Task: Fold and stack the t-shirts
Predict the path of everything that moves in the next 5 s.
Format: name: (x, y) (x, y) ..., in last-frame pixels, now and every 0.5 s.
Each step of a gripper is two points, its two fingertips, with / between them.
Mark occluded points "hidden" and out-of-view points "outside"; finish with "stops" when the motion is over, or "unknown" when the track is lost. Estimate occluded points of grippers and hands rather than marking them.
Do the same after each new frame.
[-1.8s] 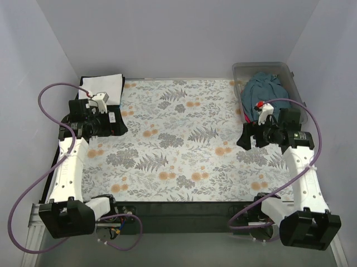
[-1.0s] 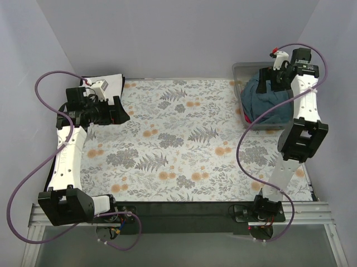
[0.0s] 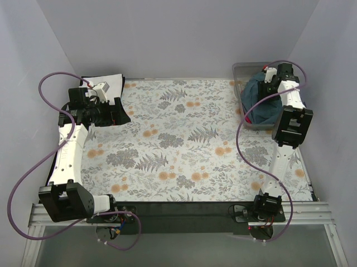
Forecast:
blue-grey t-shirt: (266, 99) (267, 99) (271, 68) (254, 73) (205, 114) (181, 138) (181, 145) (170, 145) (156, 153) (154, 156) (158, 151)
robot's left gripper: (114, 121)/(131, 119) (115, 121)/(132, 119) (117, 120)/(133, 117) (117, 119)/(133, 116) (116, 117)/(132, 114) (124, 123)/(138, 127) (171, 134)/(180, 146) (181, 142)/(181, 143) (122, 166)/(127, 173) (120, 148)/(130, 155) (129, 156)/(138, 161)
robot's right gripper: (259, 102)/(266, 101) (268, 94)/(268, 94) (292, 32)/(292, 32) outside (201, 54)/(202, 54) (200, 118)/(212, 105) (221, 132)/(233, 127) (226, 131)/(239, 127) (217, 134)/(228, 128) (192, 138)/(200, 132) (170, 140)/(177, 135)

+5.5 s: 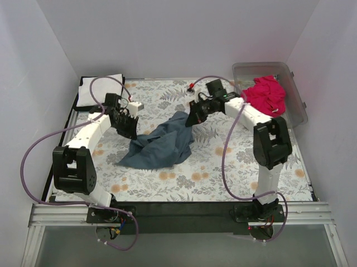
blue-grey t-shirt: (162, 145) (169, 148) (176, 152) stops
robot's left gripper: (136, 138)/(137, 138) (135, 112)/(136, 113) (125, 158)/(127, 165) (133, 139)/(139, 145) (139, 129)/(146, 133) (141, 128)/(148, 132) (151, 127)/(157, 133) (154, 126)/(154, 127) (156, 125)/(157, 126) (153, 147)/(158, 157) (149, 175)/(148, 185)
robot's right gripper: (186, 125)/(186, 125) (198, 154)/(200, 145) (213, 150)/(220, 141) (232, 153)/(240, 146) (239, 153)/(247, 149) (241, 155)/(245, 151) (242, 154)/(242, 154) stops

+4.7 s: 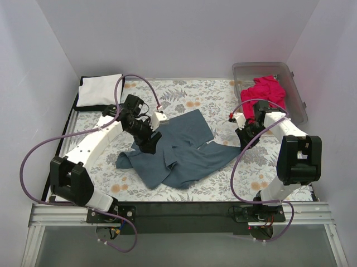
blue-grey t-shirt: (178, 152) (178, 152) (178, 152) (178, 152) (178, 151) (178, 152) (178, 152) (178, 152) (177, 152) (171, 134) (170, 87)
robot's left gripper: (151, 144)/(156, 153) (148, 179)/(147, 190) (151, 179)/(149, 188) (154, 178)/(154, 180) (147, 158)/(147, 159) (133, 142)/(134, 143) (134, 141)/(135, 142) (131, 141)/(131, 142) (130, 140)/(131, 141) (109, 101)/(110, 101) (82, 51)/(84, 51)
robot's right gripper: (242, 150)/(242, 150) (242, 152)/(242, 152) (242, 153)/(242, 153) (243, 156)/(243, 156) (240, 156)/(246, 149) (243, 152)/(247, 147) (243, 160)/(246, 154) (242, 161)/(245, 155) (242, 156)/(242, 155) (244, 124)/(244, 124) (261, 62)/(261, 62)

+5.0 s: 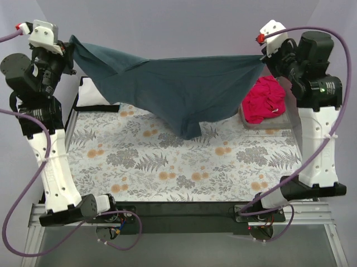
blue-grey t-shirt: (170, 86) (170, 103) (179, 151) (174, 172) (178, 167) (178, 161) (178, 161) (178, 161) (178, 161) (176, 160) (174, 159)
robot's left gripper: (70, 42)/(72, 43) outside (37, 58)/(40, 58) (102, 115)/(103, 116) (120, 97)/(121, 98) (115, 85)/(124, 87) (124, 127)/(130, 130) (119, 163)/(125, 165) (117, 179)/(121, 181) (107, 172)/(111, 173) (109, 123)/(115, 127)
robot's right gripper: (269, 56)/(269, 56) outside (278, 51)/(278, 51) (223, 117)/(223, 117) (223, 101)/(223, 101) (222, 105)/(233, 91) (225, 138)/(232, 124) (238, 169)/(242, 156) (242, 177)/(246, 164) (240, 186)/(240, 177) (223, 150)/(225, 140)

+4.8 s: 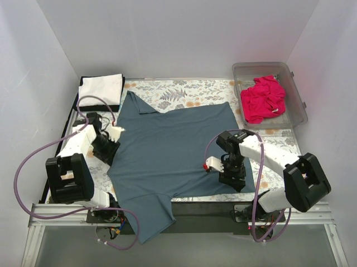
robot's left gripper: (107, 162)/(111, 164) (119, 99)/(126, 103) (127, 97)/(134, 99) (128, 98)/(135, 100) (129, 99)/(135, 102) (130, 98)/(136, 100) (129, 95)/(135, 96) (126, 95)/(132, 95) (126, 92)/(133, 93) (130, 92)/(133, 92) (130, 93)/(131, 93)
robot's right gripper: (238, 191)/(237, 180) (220, 103)/(224, 98) (224, 99)/(230, 96) (223, 100)/(230, 97) (224, 104)/(231, 101) (224, 104)/(228, 104) (224, 104)/(224, 104) (221, 108)/(221, 108) (220, 109)/(220, 109) (221, 109)/(221, 109) (224, 103)/(224, 103)

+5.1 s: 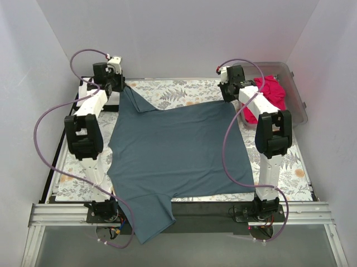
blue-grey t-shirt: (174, 157) (174, 158) (175, 161) (175, 166) (175, 168) stops
robot's left gripper: (124, 85)/(126, 85) (121, 91)/(122, 91) (117, 104)/(119, 104) (118, 131)/(120, 131) (120, 155)/(121, 156) (120, 161)/(122, 162) (123, 161)/(125, 163) (127, 154)/(132, 160) (143, 168)/(144, 173) (151, 166)/(152, 169) (148, 162)/(150, 166)
robot's right gripper: (227, 99)/(227, 99) (230, 103)/(230, 103) (230, 105)/(230, 105) (232, 113)/(232, 113) (233, 129)/(233, 129) (234, 130)/(235, 128) (232, 129)/(236, 124) (203, 137)/(205, 134) (204, 141)/(205, 139) (208, 143)/(209, 142) (209, 143)/(210, 143)

